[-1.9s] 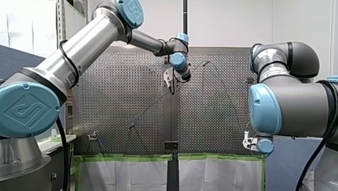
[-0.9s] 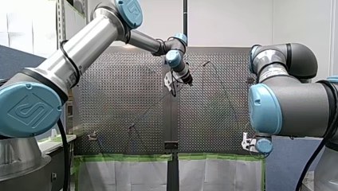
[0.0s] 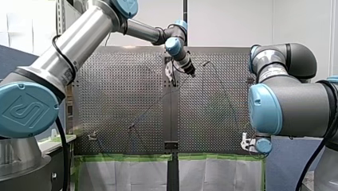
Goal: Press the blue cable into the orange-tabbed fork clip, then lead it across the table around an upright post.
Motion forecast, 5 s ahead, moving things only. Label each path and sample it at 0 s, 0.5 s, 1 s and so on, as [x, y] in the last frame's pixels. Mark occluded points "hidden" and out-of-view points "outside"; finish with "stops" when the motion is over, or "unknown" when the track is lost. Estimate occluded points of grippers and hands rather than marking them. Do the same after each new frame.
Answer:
robot's left gripper: [192, 72] [197, 60] [203, 53] [200, 53] [200, 53] [195, 54] [193, 54] [193, 54] [193, 55] [187, 48] [180, 38]

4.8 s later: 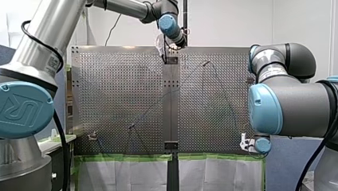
robot's left gripper: [182, 42] [178, 32] [172, 22] [171, 33] [169, 45] [167, 55] [164, 64] [155, 82] [147, 105] [137, 116] [135, 113]

